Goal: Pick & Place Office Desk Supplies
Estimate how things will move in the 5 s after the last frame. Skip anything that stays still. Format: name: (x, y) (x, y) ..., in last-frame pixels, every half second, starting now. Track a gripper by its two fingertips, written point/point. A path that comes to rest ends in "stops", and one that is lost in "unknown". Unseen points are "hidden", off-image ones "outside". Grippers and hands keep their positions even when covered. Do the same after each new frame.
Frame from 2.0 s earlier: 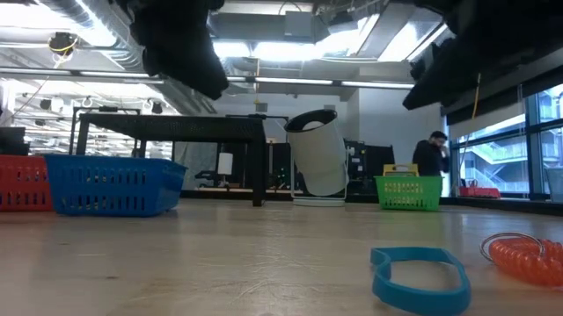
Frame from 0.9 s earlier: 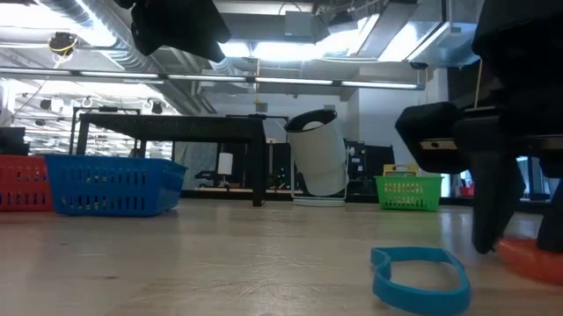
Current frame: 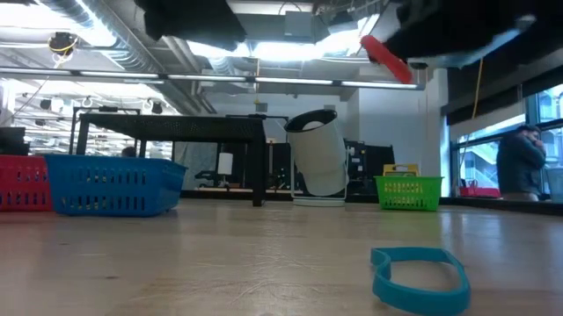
orange coil keychain: (386, 59) (360, 39) (345, 43) (341, 47) (341, 47) (334, 56) (310, 72) (221, 91) (117, 107) (41, 122) (27, 141)
robot's left gripper: (235, 50)/(242, 40) (282, 19)/outside (313, 35)/(331, 13) (319, 57)/(337, 39) (335, 45)/(336, 43) (334, 45)/(335, 43) (313, 78)/(314, 77) (232, 77)/(233, 76) (94, 103)/(95, 103) (37, 111)/(38, 111) (28, 130)/(29, 131)
robot's right gripper: (378, 65)/(375, 66) (353, 35)/(353, 36) (339, 42)/(339, 42) (338, 43)/(338, 42) (337, 41)/(337, 40) (340, 34)/(340, 37) outside/(392, 28) (419, 34)/(399, 61) (416, 36)/(397, 62) stops

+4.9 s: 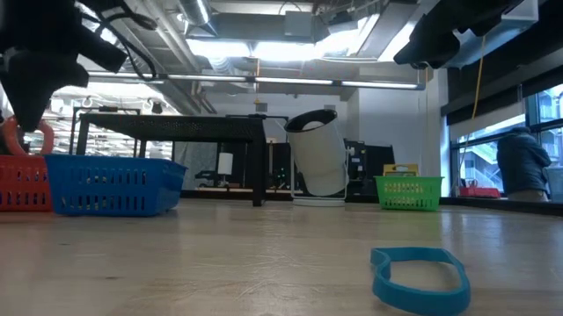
orange coil keychain: (27, 139) (27, 148) (25, 154) (20, 155) hidden hidden hidden hidden hidden hidden hidden
teal rubber wristband: (421, 280) (421, 280) (421, 280) (421, 280) (421, 280) (421, 280) (421, 280) (421, 280) (417, 280) (398, 276) (388, 219)
robot's left gripper: (26, 127)/(26, 128) (31, 143)/(32, 146) (27, 141)/(28, 145) (24, 144)/(25, 146) (22, 124)/(24, 135) (79, 126)/(86, 131) (201, 99)/(208, 90) (199, 75)/(204, 59) (192, 63)/(197, 44) stops
robot's right gripper: (416, 37)/(396, 62) (411, 38)/(395, 63) (411, 38)/(395, 63) (411, 37)/(395, 63) (411, 37)/(395, 64) (416, 30)/(401, 64) (461, 31)/(425, 75) outside/(429, 139) (460, 278)/(373, 248) (426, 299)/(379, 281) (422, 254)/(417, 253)

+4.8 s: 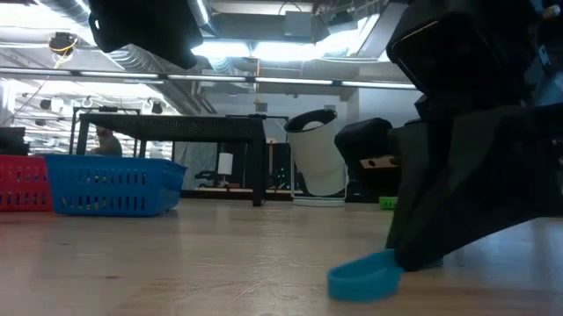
teal rubber wristband: (383, 273) (396, 138) (368, 7) (358, 20) (349, 27) (346, 34) (345, 37) hidden hidden hidden hidden
robot's left gripper: (195, 63)/(200, 45) (214, 56)/(220, 41) (283, 26)/(290, 3) (321, 23)/outside (331, 43)/(346, 15) (342, 44)/(344, 39) (343, 42)/(343, 42) (292, 72)/(292, 72) (164, 140)/(165, 140) (140, 165)/(140, 165) (137, 155)/(144, 156)
robot's right gripper: (410, 282)/(407, 281) (383, 141)/(382, 141) outside (352, 9)/(351, 9) (346, 17)/(345, 16) (346, 16)/(345, 16) (360, 21)/(353, 24) (383, 28)/(366, 37) (401, 53)/(386, 62) (454, 58)/(424, 90) outside/(557, 176)

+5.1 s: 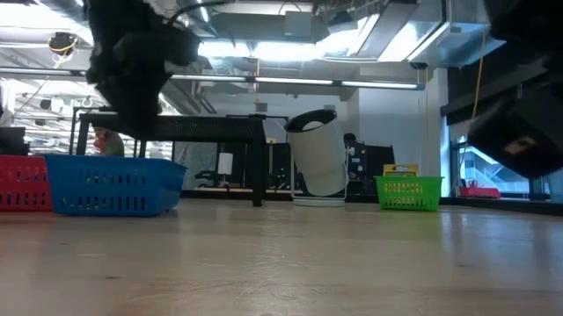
blue coil keychain: hidden hidden hidden hidden hidden (384, 104) (341, 85) (327, 79) (324, 78) (321, 77) (248, 80)
robot's left gripper: (142, 144)/(150, 144) (172, 113)/(181, 111) (178, 98)/(187, 91) (181, 81)/(189, 69) (184, 77)/(193, 66) (202, 62)/(211, 53) (255, 15)/outside (290, 73)/(307, 59) (313, 87)/(329, 74) (319, 82)/(321, 80) (290, 98)/(292, 97)
robot's right gripper: outside outside outside outside outside (435, 142)/(428, 142) (325, 66)/(325, 66) (320, 59)/(320, 59) (320, 59)/(319, 58) (321, 55)/(319, 56) (341, 30)/(328, 43)

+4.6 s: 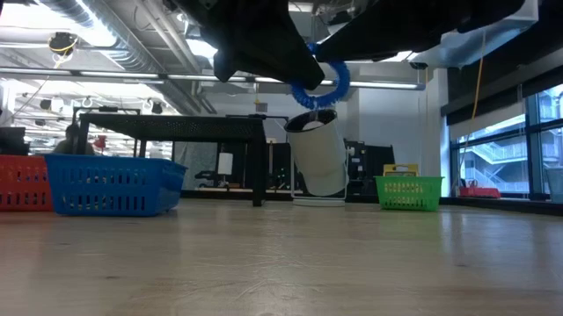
blue coil keychain: (320, 77) (230, 81) (141, 85) (48, 114) hidden hidden hidden hidden hidden hidden hidden
robot's left gripper: (319, 83)/(321, 81) (272, 98)/(273, 97) (149, 90)/(151, 89) (14, 140)/(16, 142) (12, 172)/(13, 173) (3, 167)/(6, 175) (44, 117)/(46, 125) (84, 125)/(88, 129) (150, 59)/(152, 51) (155, 7)/outside outside
robot's right gripper: (321, 56)/(318, 58) (356, 25)/(339, 40) (383, 18)/(364, 38) (387, 29)/(367, 45) (367, 40)/(360, 45) (369, 39)/(361, 46) (371, 41)/(360, 44) (358, 16)/(357, 15) (378, 62)/(374, 70) (388, 51)/(380, 66) (387, 47)/(380, 64)

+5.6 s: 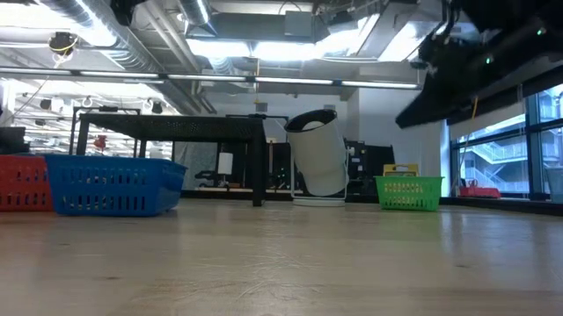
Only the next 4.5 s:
green plastic basket: (409, 193) (409, 193) (401, 184) (393, 174) (385, 165) (350, 174) (314, 182) (278, 190) stops
yellow cardboard pack: (401, 183) (401, 183) hidden hidden hidden hidden hidden (267, 176) stops
robot's left gripper: outside outside outside outside outside (191, 6)/outside (189, 1)/outside (194, 29)/(189, 5) (225, 90)/(224, 68) (290, 125)/(290, 122)
robot's right gripper: (394, 117)/(396, 122) (401, 171)/(408, 171) (413, 198)/(412, 194) (418, 200)/(417, 200) (401, 169)/(401, 169) (309, 190)/(309, 189) (276, 185)/(276, 184) (280, 137)/(276, 141) (381, 91)/(367, 100) (405, 96)/(388, 104)

